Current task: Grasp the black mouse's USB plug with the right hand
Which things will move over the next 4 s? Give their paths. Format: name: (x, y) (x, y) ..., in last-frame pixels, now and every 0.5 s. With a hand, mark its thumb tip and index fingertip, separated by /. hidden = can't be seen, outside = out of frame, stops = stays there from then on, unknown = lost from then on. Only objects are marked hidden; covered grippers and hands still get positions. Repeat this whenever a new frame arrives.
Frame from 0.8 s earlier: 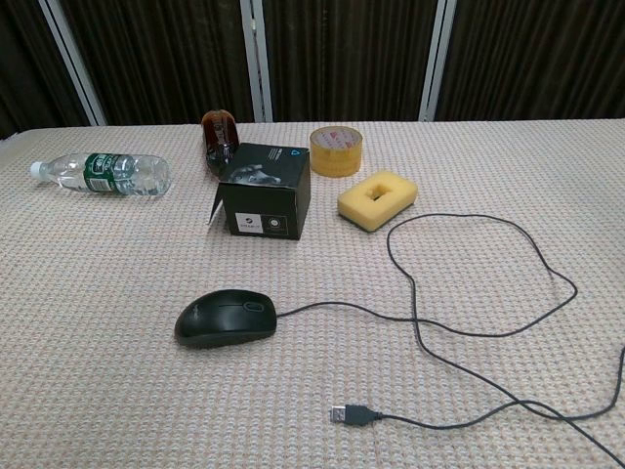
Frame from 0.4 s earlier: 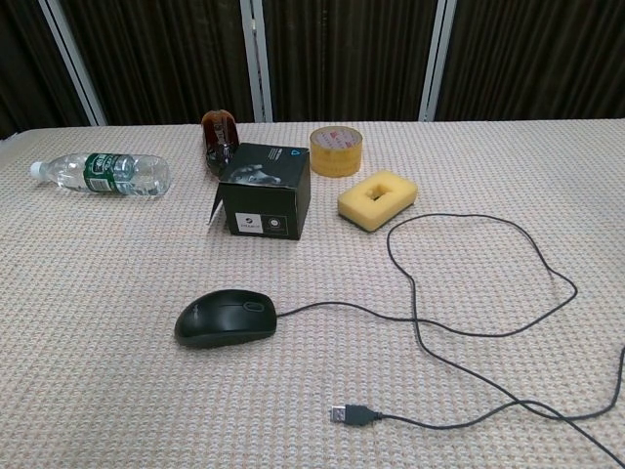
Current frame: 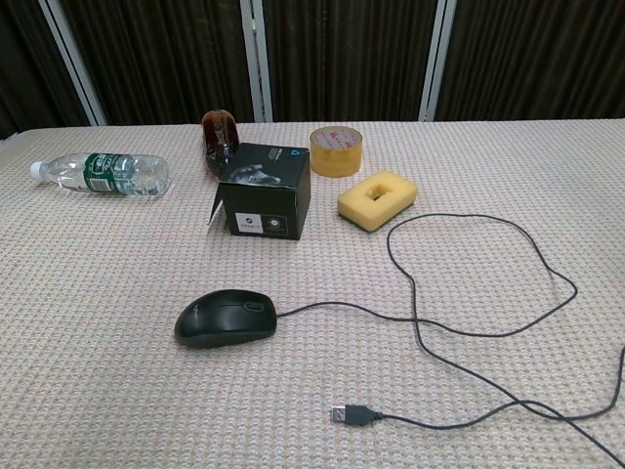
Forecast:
black USB plug: (355, 415) (355, 415) (355, 415) (355, 415) (355, 415) (355, 415) (355, 415) (356, 400) (361, 336)
five-fingered robot hand: outside (623, 256)/(587, 188) (555, 322)/(506, 258) (451, 387)/(403, 329) (387, 420)/(354, 367) (366, 420)/(346, 377) (359, 424)/(344, 386) (358, 412)/(352, 388) (361, 349)/(359, 328)

